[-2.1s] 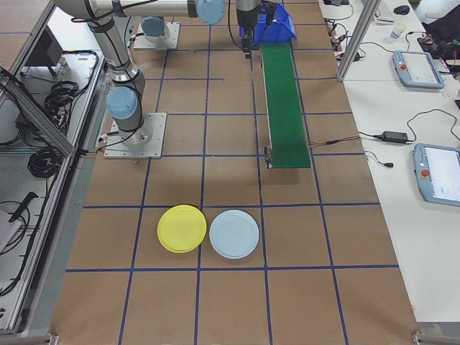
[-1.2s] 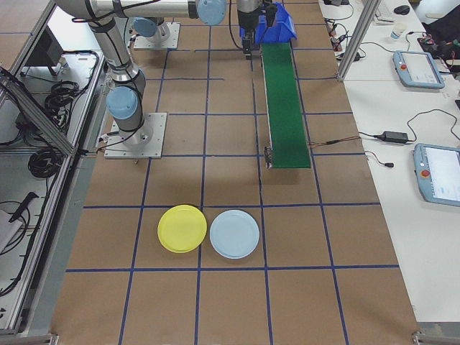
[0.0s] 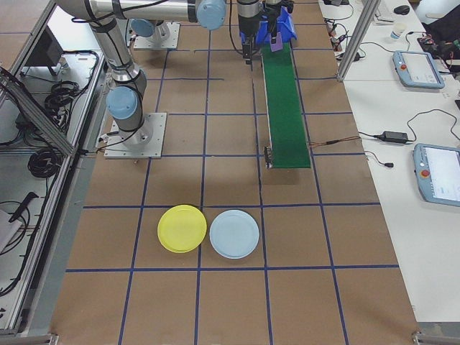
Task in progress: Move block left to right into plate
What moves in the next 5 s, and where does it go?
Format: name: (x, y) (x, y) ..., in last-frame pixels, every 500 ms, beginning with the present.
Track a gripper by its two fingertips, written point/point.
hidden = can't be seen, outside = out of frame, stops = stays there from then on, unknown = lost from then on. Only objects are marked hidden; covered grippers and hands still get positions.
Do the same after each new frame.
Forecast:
purple block: (276, 43) (275, 48) (276, 51) (277, 54) (277, 57) (278, 62) (279, 67) (279, 72) (280, 76) (280, 81) (281, 86)
left gripper: (248, 64)/(247, 56) (248, 64)/(247, 56) (248, 64)/(247, 56) (248, 64)/(247, 56) (248, 64)/(247, 56) (248, 64)/(247, 56) (248, 65)/(247, 57) (252, 70)/(251, 62) (258, 79)/(258, 70) (265, 87)/(265, 78) (271, 91)/(272, 82)

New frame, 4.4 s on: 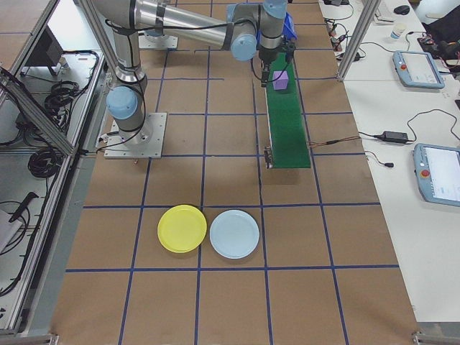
purple block: (280, 80) (281, 85) (281, 90) (282, 95) (284, 105) (286, 115) (284, 134) (262, 194) (248, 211) (233, 228) (226, 236)
yellow block: hidden hidden hidden (270, 17) (272, 27) (274, 38) (276, 48) (277, 52) (277, 57) (278, 61) hidden
left gripper: (264, 86)/(264, 78) (271, 90)/(271, 82) (277, 95)/(277, 86) (284, 99)/(284, 90) (286, 109)/(285, 100) (288, 119)/(287, 110) (285, 138)/(284, 130) (263, 200)/(262, 190) (251, 214)/(250, 202) (240, 227)/(238, 214) (244, 200)/(244, 188)
right gripper: outside outside outside (270, 19)/(270, 13) (272, 28)/(272, 21) (274, 37)/(274, 31) (274, 42)/(274, 34) (264, 20)/(264, 14) outside outside outside

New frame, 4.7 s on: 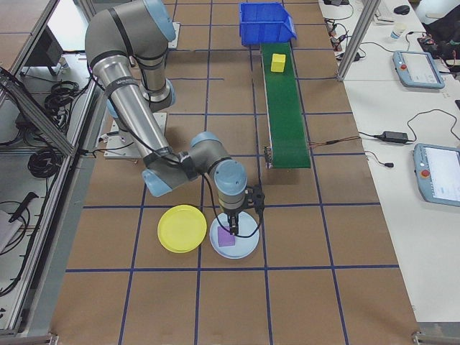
yellow block: (278, 63) hidden hidden hidden (280, 82) (281, 86) (282, 93) (256, 127) (214, 177) (176, 222) (176, 225)
left gripper: (234, 234)/(233, 220) (252, 173)/(253, 162) (267, 124)/(269, 115) (276, 99)/(279, 91) (280, 85)/(285, 78) (277, 90)/(283, 83) (280, 97)/(283, 89) (254, 131)/(257, 123) (210, 182)/(215, 173) (172, 228)/(177, 218) (179, 227)/(183, 216)

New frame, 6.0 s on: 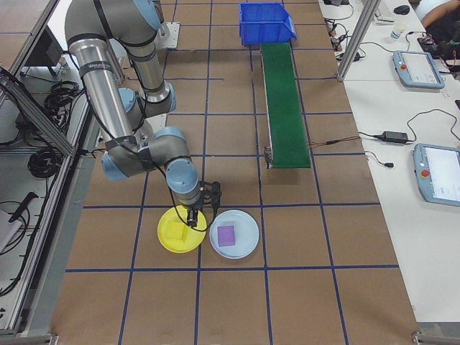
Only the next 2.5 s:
left gripper: (191, 226)/(193, 213) (213, 158)/(214, 147) (235, 89)/(235, 81) (246, 55)/(246, 48) stops

